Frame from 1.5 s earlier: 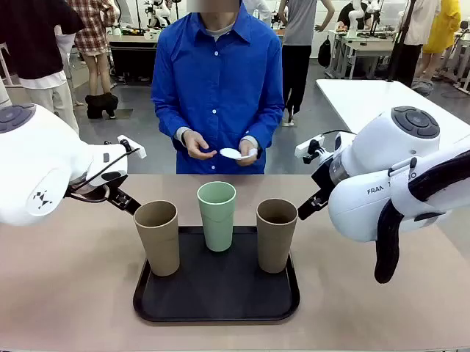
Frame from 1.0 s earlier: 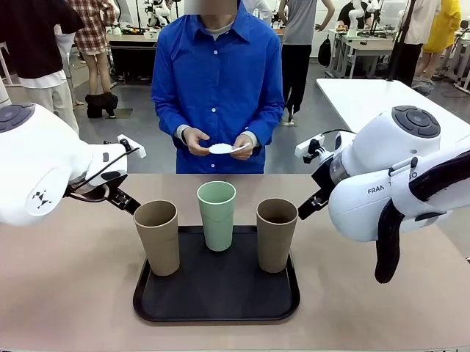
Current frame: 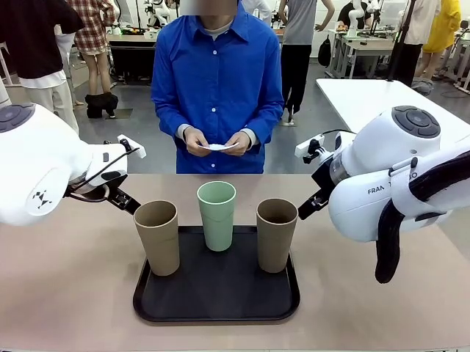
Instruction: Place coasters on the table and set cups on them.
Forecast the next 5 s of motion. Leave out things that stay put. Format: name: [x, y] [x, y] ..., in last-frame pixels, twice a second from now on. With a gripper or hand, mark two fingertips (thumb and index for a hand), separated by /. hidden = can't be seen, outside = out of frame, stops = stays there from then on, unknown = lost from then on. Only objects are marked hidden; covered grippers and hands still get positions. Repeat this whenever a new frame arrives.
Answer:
white paper coaster: [214, 147] [214, 146] [214, 145] [218, 145] [218, 147] [219, 148] [214, 149] [173, 160] [83, 196] [74, 201] [67, 206]
stack of white paper coasters: [222, 147] [222, 146] [222, 145] [225, 146] [227, 148] [228, 148] [228, 148] [229, 150] [231, 150] [227, 149] [222, 149]
hand on the left: [208, 146]/[211, 151] [206, 144]/[210, 150] [204, 143]/[210, 149] [209, 144]/[213, 150] [210, 146]/[212, 151] [211, 148]/[213, 153] [206, 148]/[208, 154] [165, 157]/[167, 160] [92, 183]/[85, 181] [135, 172]/[130, 174] [173, 162]/[169, 168]
hand on the right: [226, 145]/[222, 151] [227, 144]/[222, 150] [228, 144]/[222, 150] [231, 144]/[228, 150] [232, 145]/[230, 151] [234, 147]/[230, 152] [234, 148]/[230, 153] [235, 148]/[231, 153] [239, 147]/[234, 152] [235, 147]/[230, 152] [230, 147]/[226, 152]
robot's left gripper: [142, 216]/[118, 200] [121, 206]/[97, 189] [93, 220]/[68, 204] [99, 199]/[78, 199] [52, 176]/[60, 202] [9, 200]/[13, 229] outside/[1, 220] stops
robot's right gripper: [325, 199]/[300, 215] [345, 194]/[320, 213] [393, 200]/[361, 223] [390, 201]/[359, 206] [416, 216]/[407, 189] [455, 207]/[461, 171] [463, 216]/[466, 180] stops

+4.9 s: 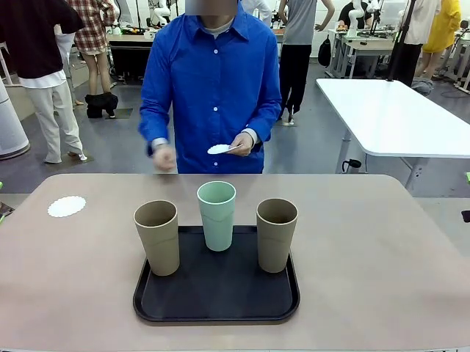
stack of white paper coasters: [223, 149] [219, 149] [215, 150] [211, 150] [216, 151] [222, 151] stops
hand on the left: [170, 163]/[166, 169] [181, 159]/[179, 165] [192, 155]/[192, 160] [203, 151]/[205, 156] [208, 151]/[209, 157] [213, 152]/[213, 157] stops
hand on the right: [231, 147]/[227, 152] [226, 148]/[223, 153] [222, 149]/[219, 153] [217, 150]/[214, 154] [223, 149]/[221, 154] [229, 149]/[229, 155] stops
robot's left gripper: outside/[2, 220] outside/[2, 220] outside/[2, 220] [15, 201]/[18, 208] [61, 212]/[65, 193] [68, 214]/[72, 194] [77, 206]/[83, 187] [88, 209]/[103, 187] [93, 221]/[113, 203] [91, 221]/[111, 203] [99, 231]/[121, 210]

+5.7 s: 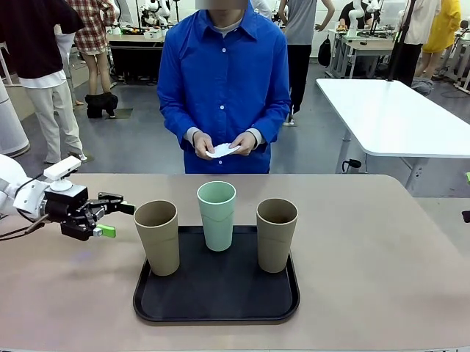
brown plastic cup: [159, 238] [159, 238] [159, 238] [159, 238] [161, 238] [161, 240] [160, 241] [162, 242] [162, 242] [163, 241] [152, 182]
robot's left gripper: [116, 232]/[135, 210] [124, 240]/[144, 217] [134, 241]/[155, 219] [142, 245]/[163, 223] [147, 249]/[169, 228] [147, 256]/[171, 235] [145, 262]/[171, 241] [151, 264]/[177, 243] [165, 262]/[178, 251] [168, 260]/[176, 253] [152, 213]/[169, 194]

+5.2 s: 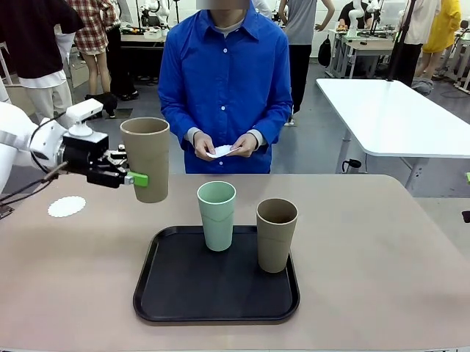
brown plastic cup: [148, 159] [140, 155] [60, 140] [21, 128] [15, 123] [29, 133] [43, 143] [51, 160] [54, 174] [55, 180] [56, 182]
robot's left gripper: [149, 187]/[162, 170] [146, 178]/[157, 164] [73, 160]/[81, 148] [33, 144]/[35, 135] [28, 138]/[27, 129] [30, 139]/[29, 130] [53, 156]/[53, 146] [61, 173]/[63, 162] [63, 190]/[68, 176] [64, 194]/[69, 181] [64, 196]/[70, 183]

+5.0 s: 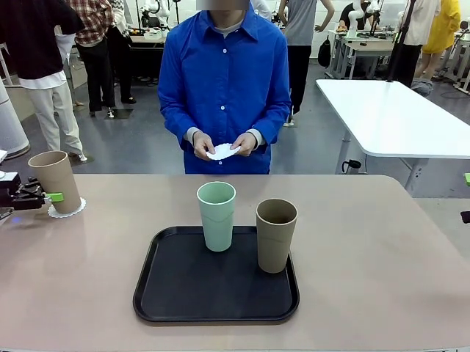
robot's left gripper: [64, 196]/[70, 183] [62, 196]/[68, 183] [62, 200]/[69, 185] [61, 201]/[68, 186] [60, 204]/[68, 188] [52, 206]/[62, 189] [49, 206]/[60, 190] [49, 206]/[60, 190] [42, 205]/[53, 189] [22, 204]/[32, 188] [7, 179]/[2, 166]

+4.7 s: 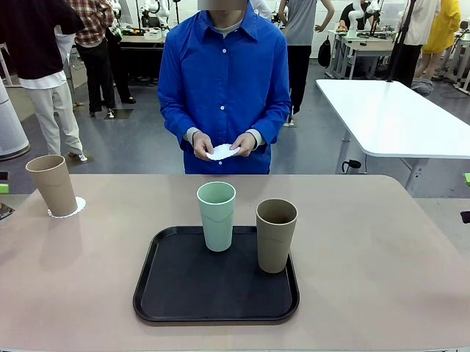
robot's left gripper: [12, 192]/[16, 178] [6, 181]/outside [5, 200]/[3, 178] [17, 188]/[11, 165] [18, 187]/[12, 165] [17, 187]/[12, 165] [18, 192]/[10, 173] outside outside outside outside

